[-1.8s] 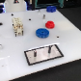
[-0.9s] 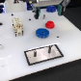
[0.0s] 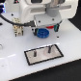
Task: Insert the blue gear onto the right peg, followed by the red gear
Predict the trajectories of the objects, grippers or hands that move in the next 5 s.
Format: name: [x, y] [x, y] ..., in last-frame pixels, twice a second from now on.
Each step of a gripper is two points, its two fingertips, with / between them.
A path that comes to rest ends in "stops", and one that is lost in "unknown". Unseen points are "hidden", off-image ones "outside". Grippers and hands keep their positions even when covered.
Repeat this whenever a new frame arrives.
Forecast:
blue gear: [43, 33] [43, 33] [43, 33] [43, 33] [43, 33] [44, 32] [47, 31] [50, 30] [52, 35] [54, 42] [55, 48]
robot gripper: [36, 35]/[56, 32] [36, 39]/[55, 35] [36, 38]/[55, 34] [35, 38]/[55, 34] [36, 38]/[54, 34] [38, 37]/[54, 34] [41, 35]/[56, 32] [43, 35]/[58, 31] [45, 41]/[61, 37] [46, 48]/[64, 44] [47, 53]/[65, 50]

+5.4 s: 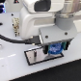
blue gear: [55, 48] [55, 45] [54, 46] [53, 47] [53, 47] [53, 47] [53, 46] [53, 47] [53, 46] [53, 45] [52, 46]
robot gripper: [47, 54]/[65, 50] [46, 51]/[65, 47] [46, 51]/[64, 48] [45, 52]/[63, 48] [45, 52]/[63, 48] [45, 52]/[63, 48] [45, 52]/[62, 48] [45, 52]/[62, 48] [44, 51]/[62, 48] [44, 51]/[62, 47] [44, 52]/[61, 48]

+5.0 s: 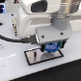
blue gear: [52, 46] [52, 47] [52, 46] [52, 45] [51, 48] [50, 51] [49, 51] stops
robot gripper: [44, 52]/[61, 48] [44, 52]/[61, 48] [44, 51]/[62, 48] [44, 51]/[62, 47] [43, 54]/[61, 50] [42, 57]/[60, 54] [42, 54]/[64, 50] [44, 44]/[68, 39] [45, 32]/[67, 28] [44, 25]/[64, 22] [44, 23]/[62, 20]

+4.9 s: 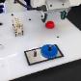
red gear: [50, 25] [50, 25] [50, 25] [51, 25] [54, 22] [56, 18] [56, 16] [58, 19] [62, 24] [62, 32] [59, 40]
robot gripper: [44, 22]/[63, 19] [44, 25]/[61, 23] [44, 28]/[60, 26] [47, 28]/[58, 26] [49, 26]/[59, 24] [51, 22]/[61, 20] [51, 20]/[62, 18] [52, 23]/[65, 21] [55, 28]/[69, 26] [56, 37]/[70, 35] [52, 45]/[66, 42]

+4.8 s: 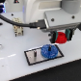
red gear: [61, 38] [56, 43] [54, 46] [54, 45] [54, 43] [53, 45] [53, 45] [53, 43] [52, 45] [51, 47] [51, 49]
robot gripper: [54, 43]/[68, 40] [50, 48]/[64, 45] [48, 50]/[61, 48] [48, 50]/[61, 47] [48, 48]/[61, 45] [47, 49]/[61, 47] [47, 49]/[60, 47] [47, 47]/[60, 45] [46, 49]/[59, 47] [45, 51]/[58, 49] [45, 53]/[58, 51]

